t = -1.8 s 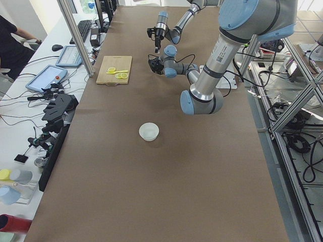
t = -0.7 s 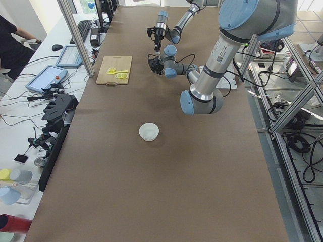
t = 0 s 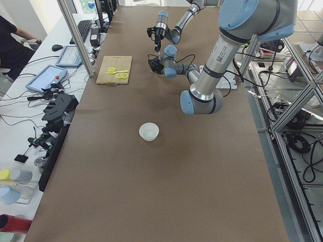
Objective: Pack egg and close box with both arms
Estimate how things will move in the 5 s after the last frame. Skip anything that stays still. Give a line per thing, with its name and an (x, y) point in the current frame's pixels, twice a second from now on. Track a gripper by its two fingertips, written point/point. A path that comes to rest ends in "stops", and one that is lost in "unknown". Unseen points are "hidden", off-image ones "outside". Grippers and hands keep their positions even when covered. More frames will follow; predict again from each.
robot's left gripper: (154, 71)/(154, 71) (154, 72)/(154, 72) (154, 72)/(154, 72) (154, 72)/(154, 72) (154, 71)/(154, 71) (154, 73)/(154, 73) (152, 74)/(151, 72) (153, 73)/(148, 63) (150, 76)/(145, 65) (144, 85)/(140, 73) (140, 99)/(137, 86)
robot's right gripper: (156, 51)/(157, 54) (156, 51)/(157, 54) (156, 51)/(157, 54) (156, 51)/(157, 54) (156, 51)/(157, 54) (155, 49)/(156, 53) (151, 44)/(153, 48) (146, 35)/(149, 39) (144, 27)/(145, 29) (148, 25)/(148, 24) (152, 22)/(150, 19)

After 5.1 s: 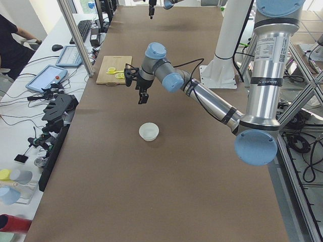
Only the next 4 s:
robot's left gripper: (140, 103)/(137, 90) (144, 124)/(143, 109) (156, 148)/(156, 132) (161, 170)/(161, 152) (156, 179)/(156, 159) (150, 177)/(151, 158) (145, 178)/(148, 158) stops
robot's right gripper: (152, 21)/(151, 18) (155, 18)/(153, 14) (159, 14)/(158, 10) (164, 7)/(163, 3) stops

